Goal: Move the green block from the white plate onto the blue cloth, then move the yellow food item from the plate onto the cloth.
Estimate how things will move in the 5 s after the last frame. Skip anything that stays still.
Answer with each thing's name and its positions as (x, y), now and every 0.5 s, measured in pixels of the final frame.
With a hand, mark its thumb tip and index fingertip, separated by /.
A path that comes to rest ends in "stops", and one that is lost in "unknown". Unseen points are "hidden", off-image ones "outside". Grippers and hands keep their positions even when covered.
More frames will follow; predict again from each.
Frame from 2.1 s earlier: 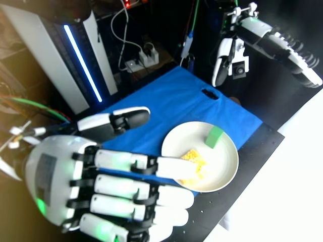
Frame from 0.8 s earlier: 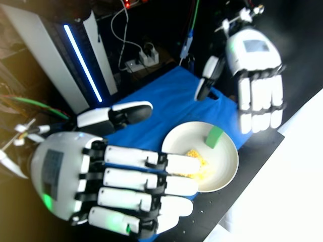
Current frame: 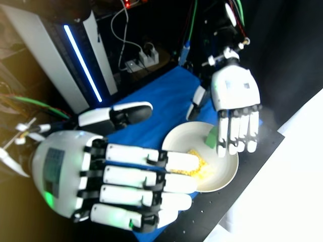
green block: (214, 137) (213, 136) (213, 135) (215, 131) (217, 124) (208, 106) (192, 90) (185, 92) (179, 94) (176, 96) (174, 98)
left robot hand: (152, 108)/(199, 162) (153, 108)/(200, 160) (153, 107)/(201, 157) (153, 106)/(201, 155) (153, 106)/(200, 154) (154, 108)/(199, 149) (155, 109)/(199, 148) (155, 108)/(199, 147) stops
right robot hand: (189, 120)/(221, 156) (196, 124)/(221, 151) (203, 128)/(221, 147) (208, 127)/(221, 143) (208, 121)/(222, 136) (199, 100)/(204, 111) (186, 85)/(183, 92) (180, 87)/(177, 94) (173, 88)/(172, 97) (170, 88)/(171, 102) (167, 87)/(170, 107)

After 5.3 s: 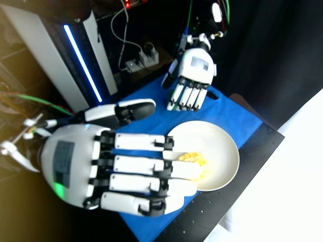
yellow food item: (191, 167) (191, 167) (191, 167) (191, 167) (191, 167) (191, 167) (191, 167) (191, 167) (191, 168) (190, 173) (190, 174)
left robot hand: (155, 106)/(200, 145) (166, 114)/(218, 152) (177, 121)/(236, 159) (185, 130)/(240, 160) (189, 140)/(234, 155) (194, 150)/(229, 151) (196, 149)/(240, 150) (190, 156)/(226, 157) (185, 162)/(220, 162) (185, 165)/(203, 165) (185, 166)/(202, 165)
right robot hand: (165, 87)/(170, 109) (177, 84)/(201, 104) (189, 81)/(232, 99) (194, 82)/(244, 99) (195, 84)/(244, 103) (195, 86)/(243, 106) (196, 87)/(244, 106) (198, 88)/(244, 105) (197, 88)/(243, 106) stops

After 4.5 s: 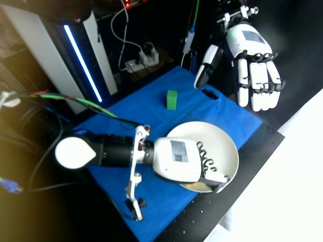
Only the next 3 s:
yellow food item: (190, 173) (190, 174) (177, 157) (164, 140) (151, 125) (145, 122) (145, 124)
left robot hand: (185, 165)/(203, 165) (185, 166)/(202, 165) (169, 151)/(188, 149) (153, 136)/(175, 133) (140, 122)/(161, 116) (133, 114)/(164, 98) (131, 102)/(172, 84)

